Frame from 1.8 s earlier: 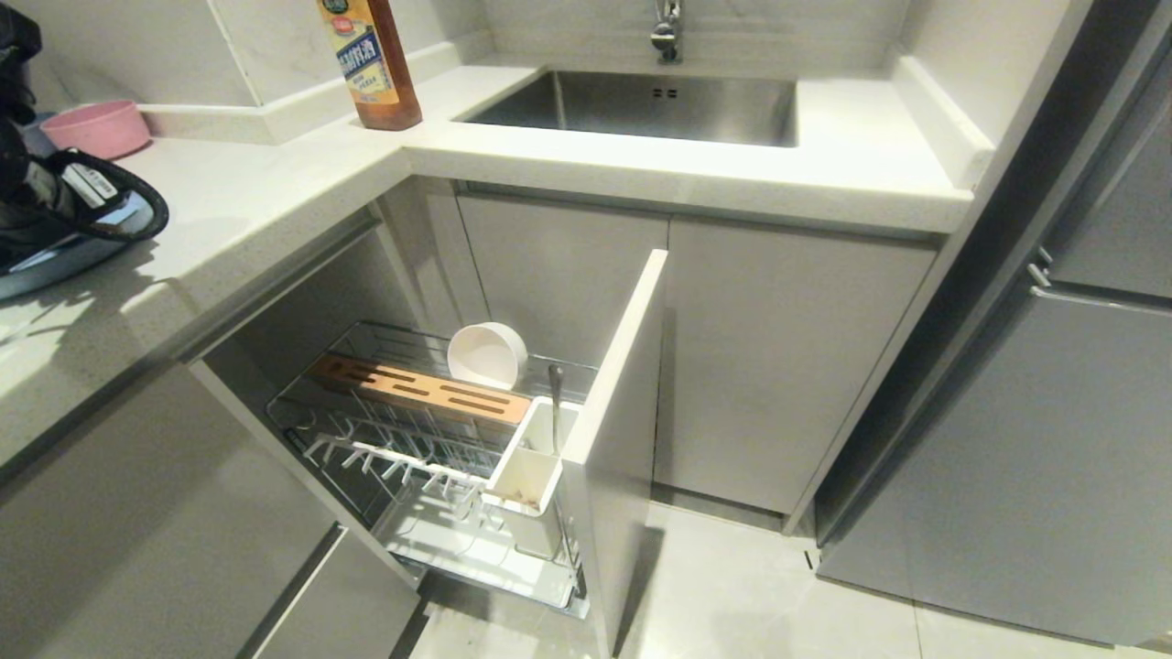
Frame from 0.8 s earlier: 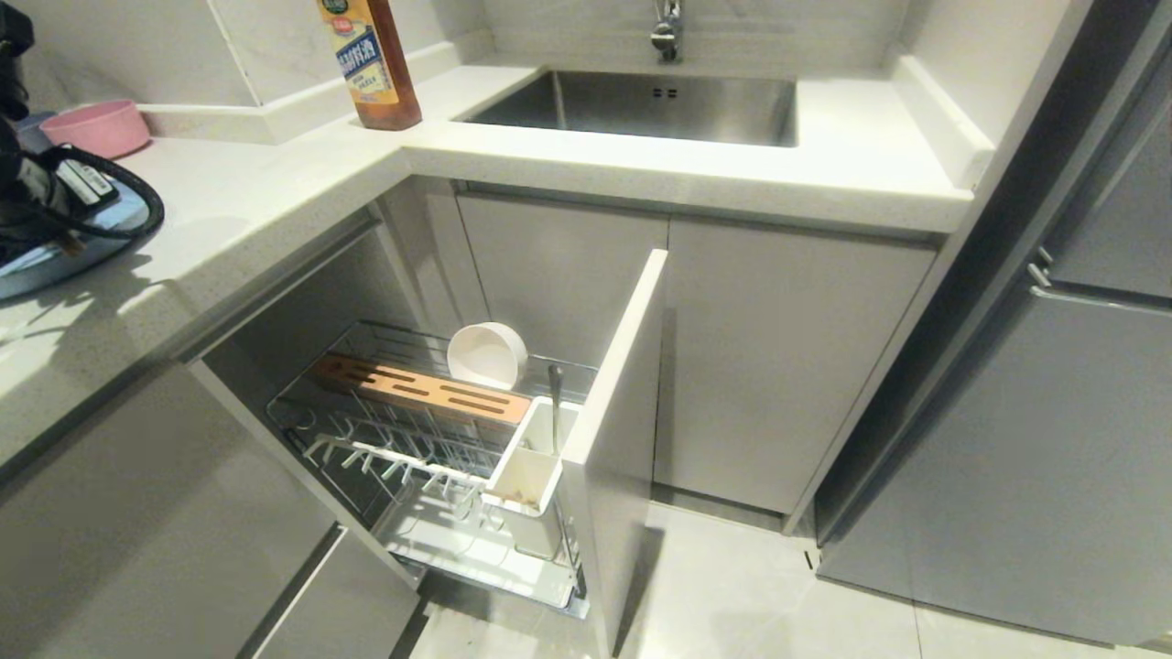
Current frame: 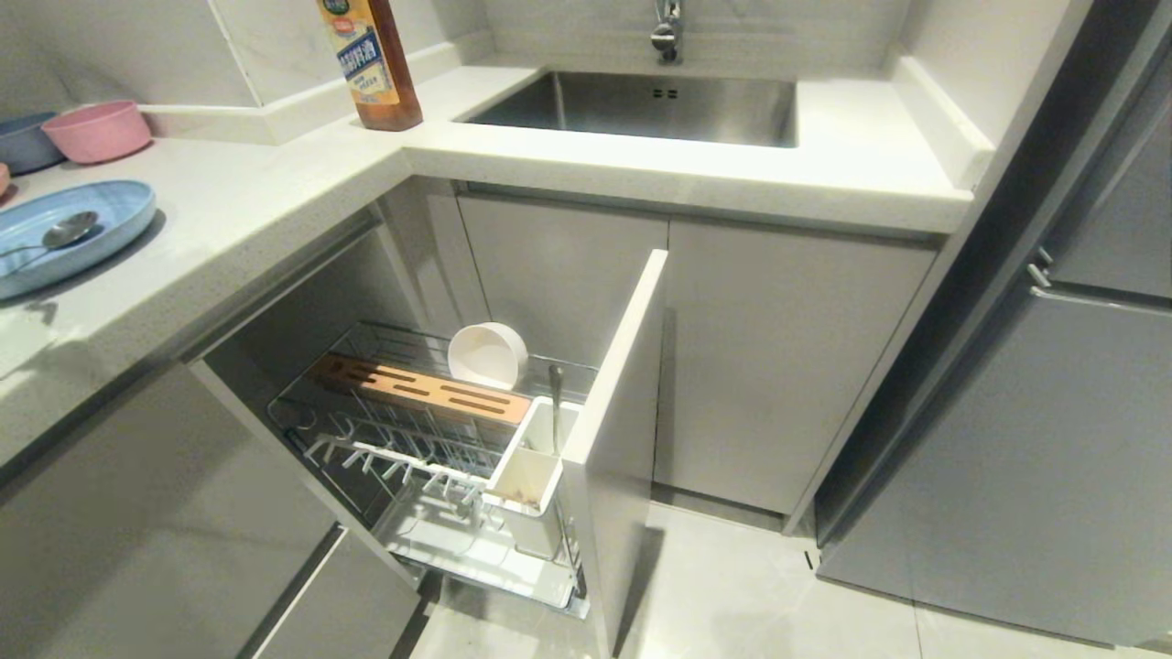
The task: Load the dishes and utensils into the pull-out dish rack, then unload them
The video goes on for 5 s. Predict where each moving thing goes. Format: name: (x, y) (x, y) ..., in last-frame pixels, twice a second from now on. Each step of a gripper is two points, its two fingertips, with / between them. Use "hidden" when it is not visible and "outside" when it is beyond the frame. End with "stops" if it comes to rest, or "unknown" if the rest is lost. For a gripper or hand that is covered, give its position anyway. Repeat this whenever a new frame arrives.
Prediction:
wooden chopsticks: hidden (150, 132) (261, 289) (379, 457) (436, 478) (460, 478) (474, 482) (486, 487) (495, 490) (504, 491) (507, 488)
robot's left gripper: outside (158, 129)/(167, 119) (328, 456)/(339, 451) (397, 499)/(408, 495) (446, 491)/(455, 488) (464, 489)/(473, 486) (472, 490)/(480, 487) (490, 489)/(498, 487) (497, 499)/(504, 496) (495, 506)/(505, 502) (467, 504)/(524, 483)

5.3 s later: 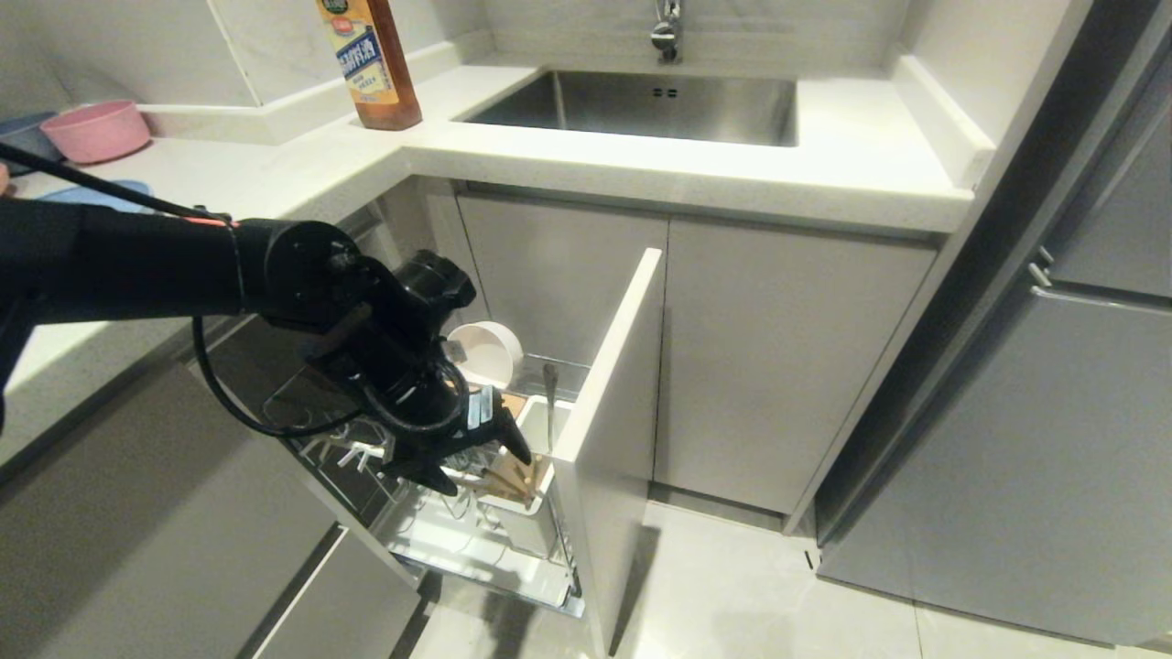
robot's left gripper: (451, 493)/(522, 466) (421, 453)/(484, 430) (359, 376)/(361, 376) (69, 210)/(72, 210) outside outside outside outside outside outside outside/(16, 269)

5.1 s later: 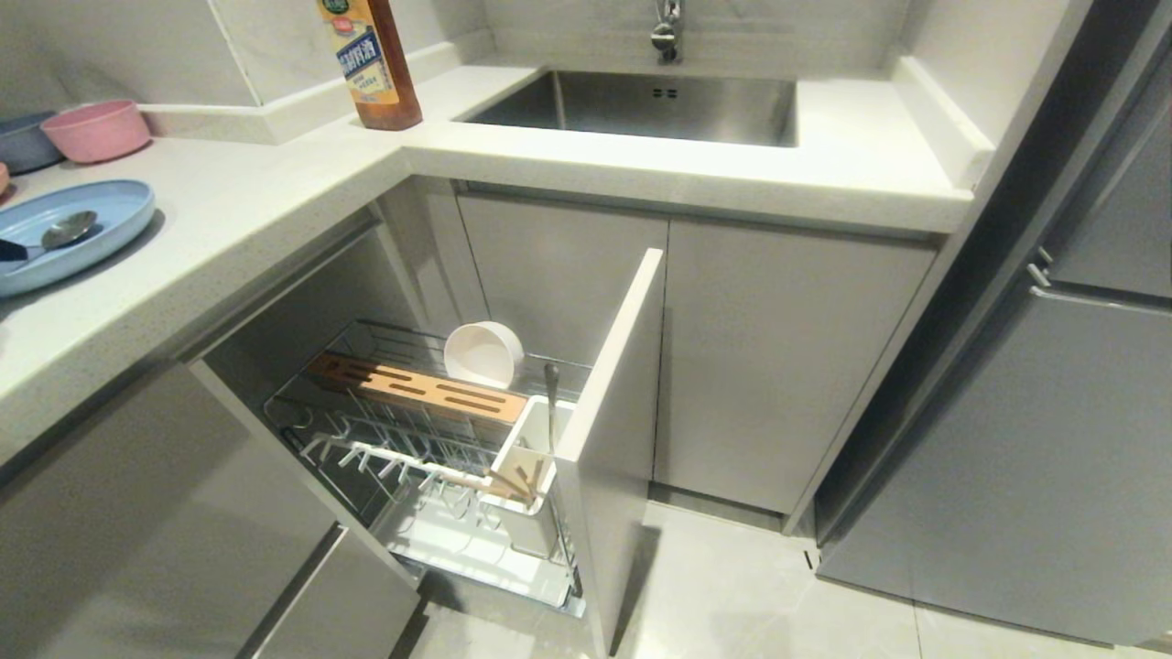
metal spoon: (33, 245) (27, 247) (24, 249) (14, 240) (7, 182) (53, 136) (211, 261) (377, 415) (447, 420) (485, 427) (506, 427)
robot's left gripper: outside/(18, 269) outside/(31, 276) outside/(20, 279) outside outside (4, 142)/(7, 139) (275, 275)/(278, 273) (396, 435)/(400, 435) (460, 431)/(464, 431) (489, 435)/(492, 435) (507, 441)/(510, 441)

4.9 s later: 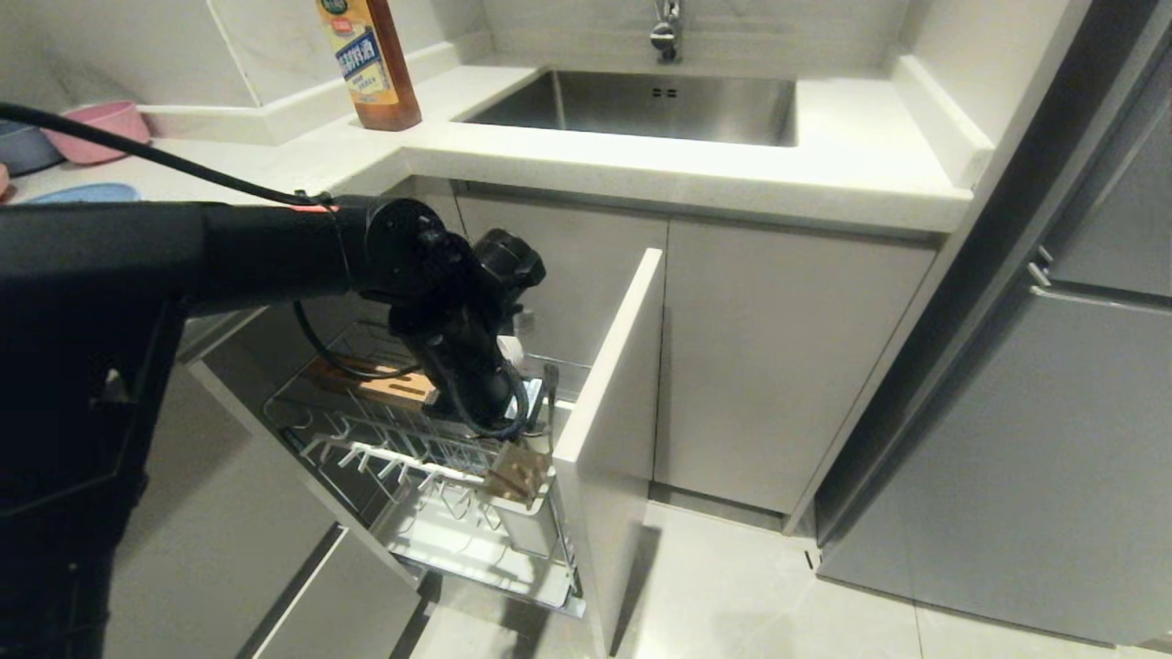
metal spoon: (502, 428) (517, 425) (523, 423) (527, 421) (531, 421) (537, 421) (542, 417) (541, 410) stops
robot's left gripper: (504, 440)/(506, 440) (513, 446)/(516, 446) (520, 447)/(523, 447) (524, 446)/(526, 447) (527, 450)/(529, 450) (528, 454)/(530, 454) (514, 450)/(541, 455) (492, 428)/(551, 437) (473, 386)/(508, 390) (405, 311)/(407, 311) (185, 166)/(188, 165)

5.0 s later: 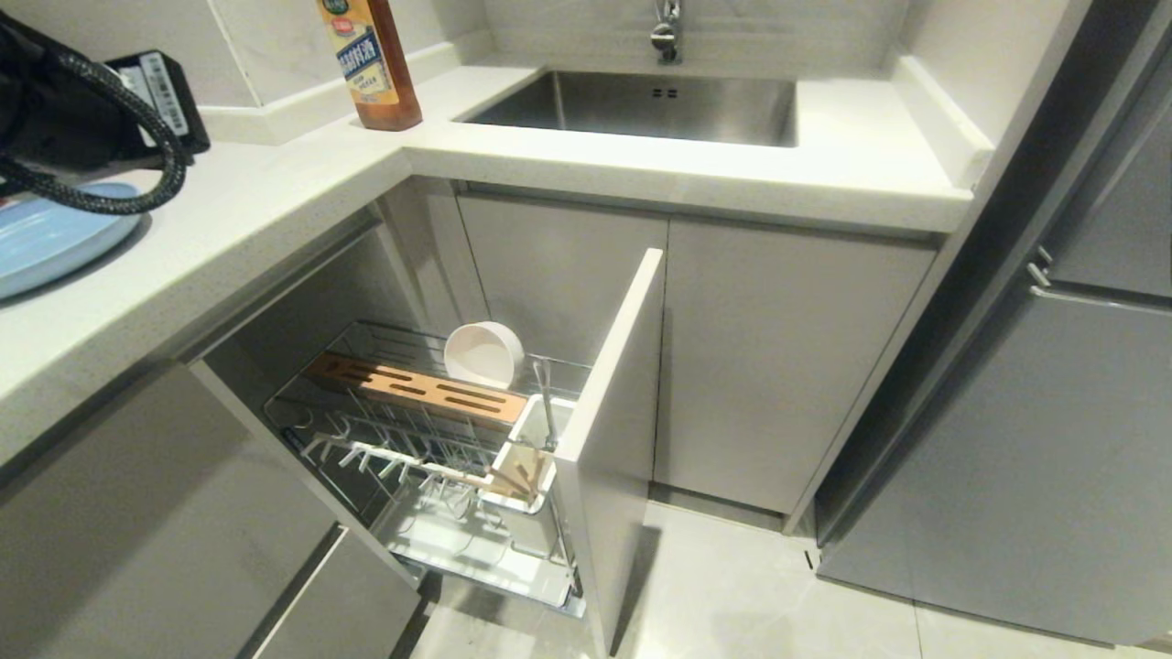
blue plate: (40, 242) (40, 242) (40, 242) (40, 242) (40, 242) (36, 244) (28, 249) (19, 254) hidden hidden hidden
robot's left gripper: (185, 166)/(188, 165) (79, 143)/(88, 141) (59, 179)/(151, 169) (36, 206)/(160, 200) (40, 219)/(173, 213) (37, 222)/(173, 218) (34, 226)/(170, 221) (79, 226)/(137, 225) (92, 213)/(97, 213) outside outside

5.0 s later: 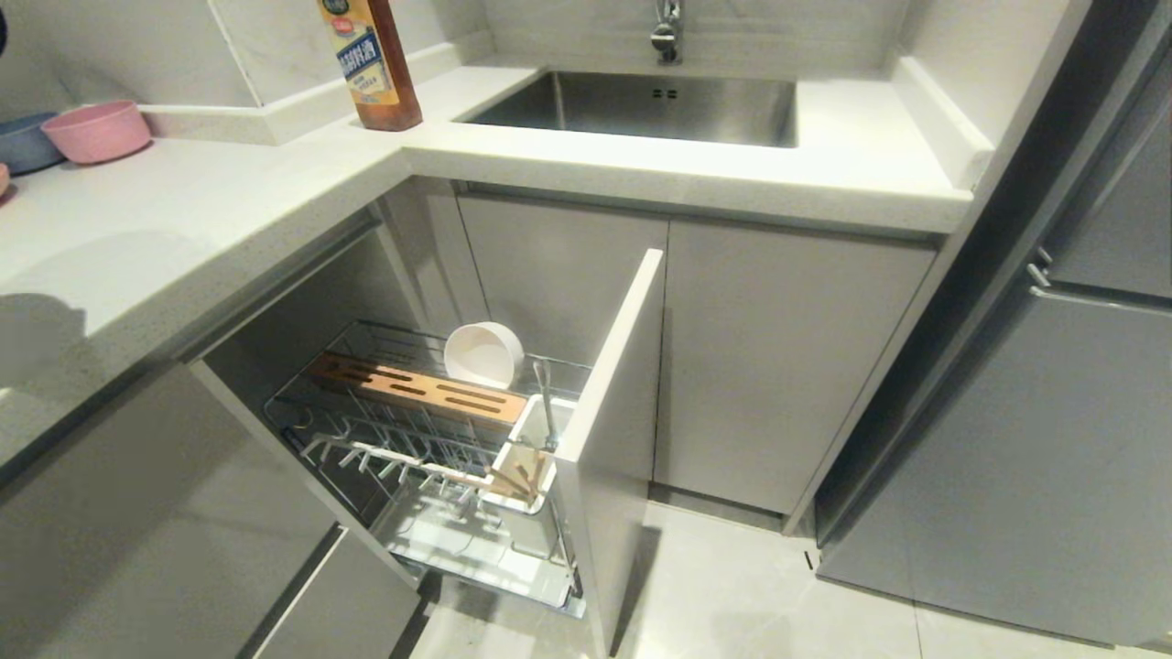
blue plate: hidden (143, 216) (315, 253) (397, 331) (416, 351) (439, 370) (461, 388) (463, 391) (462, 396) (457, 404) (456, 408)
robot's left gripper: outside (164, 68)/(168, 65) (339, 124)/(342, 121) (383, 211)/(385, 208) (382, 248)/(383, 245) (414, 285)/(415, 283) (420, 301)/(421, 299) (418, 306)/(419, 304) (413, 322)/(414, 320) (408, 342)/(409, 339) (406, 348)/(407, 346)

